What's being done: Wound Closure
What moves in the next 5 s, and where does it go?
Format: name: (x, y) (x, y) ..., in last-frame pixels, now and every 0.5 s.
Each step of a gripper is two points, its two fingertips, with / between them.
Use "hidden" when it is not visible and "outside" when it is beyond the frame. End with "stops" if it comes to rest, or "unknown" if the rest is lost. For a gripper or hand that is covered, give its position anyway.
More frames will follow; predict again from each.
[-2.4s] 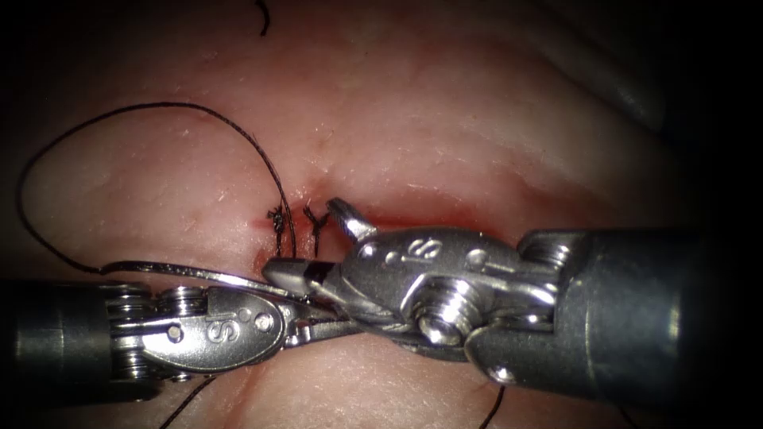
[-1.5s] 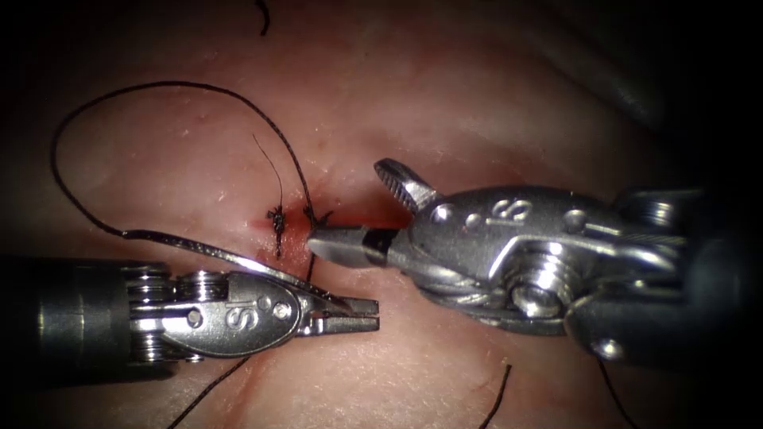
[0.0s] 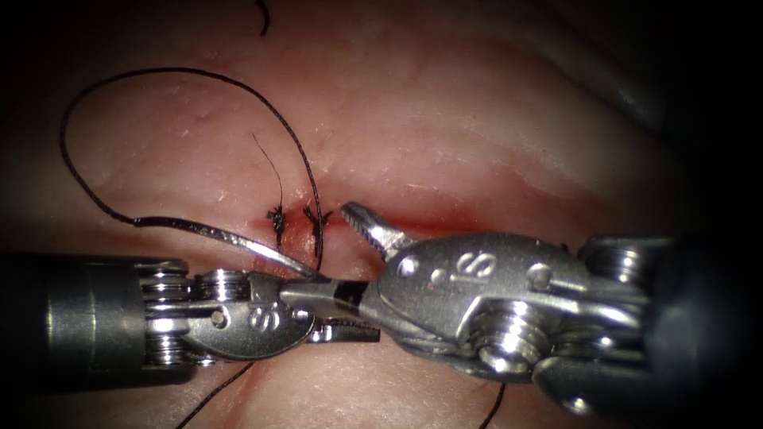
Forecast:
curved metal suture needle: (262, 257) (299, 227) (335, 165) (324, 176) (294, 200) (268, 230) (272, 222) (288, 216) (325, 209) (340, 218) (346, 226)
black suture thread: (194, 194) (228, 181) (261, 172) (244, 166) (231, 165) (223, 166) (219, 165) (220, 168) (254, 171) (279, 182) (290, 187)
left gripper: (379, 322)/(379, 335) (370, 301)/(375, 344) (324, 223)/(338, 375) (309, 263)/(285, 393) (350, 270)/(295, 393) (355, 310)/(328, 363) (363, 317)/(353, 332) (377, 295)/(373, 312) (383, 283)/(383, 293) (385, 290)/(385, 296) (389, 297)/(389, 303)
right gripper: (345, 207)/(280, 291) (344, 234)/(323, 262) (395, 187)/(377, 215) (369, 193)/(364, 222) (343, 209)/(339, 241) (317, 238)/(313, 270) (334, 218)/(321, 286) (398, 169)/(372, 256) (453, 137)/(415, 225) (443, 128)/(403, 217) (412, 124)/(372, 210)

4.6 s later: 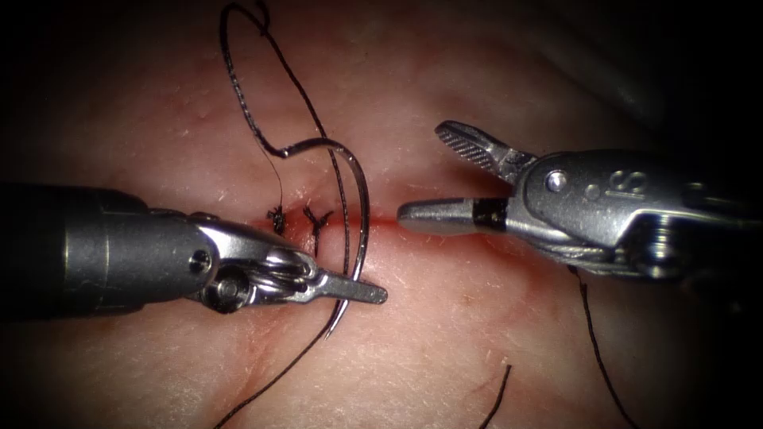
curved metal suture needle: (341, 220) (347, 228) (354, 235) (360, 242) (367, 246) (394, 249) (448, 257) (478, 276) (475, 261) (480, 244) (486, 227)
black suture thread: (284, 185) (291, 187) (299, 190) (307, 194) (319, 197) (347, 203) (393, 218) (435, 212) (433, 212) (429, 213) (425, 214)
left gripper: (385, 292)/(385, 298) (389, 298)/(389, 304) (394, 304)/(394, 310) (398, 310)/(398, 316) (397, 313)/(397, 319) (380, 324)/(391, 343) (318, 325)/(352, 378) (336, 323)/(351, 379) (334, 265)/(336, 282) (353, 249)/(356, 265) (373, 233)/(375, 247)
right gripper: (438, 127)/(398, 216) (406, 124)/(366, 209) (375, 120)/(333, 203) (357, 124)/(311, 206) (348, 153)/(330, 187) (376, 158)/(365, 183) (436, 163)/(426, 189) (445, 184)/(441, 211) (442, 169)/(441, 197) (451, 151)/(448, 179) (460, 133)/(455, 161)

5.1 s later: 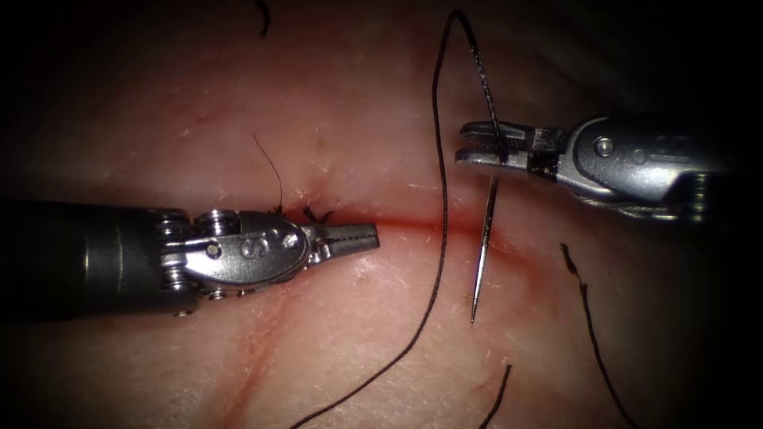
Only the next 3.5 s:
curved metal suture needle: (488, 224) (465, 189) (442, 154) (411, 133) (381, 135) (371, 145) (367, 157) (373, 174)
black suture thread: (424, 214) (397, 211) (369, 207) (344, 212) (326, 223) (315, 225) (314, 235) (318, 244)
left gripper: (377, 230)/(379, 243) (380, 253)/(382, 266) (383, 277)/(385, 288) (381, 291)/(383, 302) (374, 291)/(376, 303) stops
right gripper: (461, 130)/(457, 157) (437, 99)/(432, 126) (412, 68)/(408, 94) (379, 57)/(376, 81) (348, 74)/(345, 96) (337, 92)/(335, 112) (335, 108)/(334, 129) (342, 124)/(340, 143)

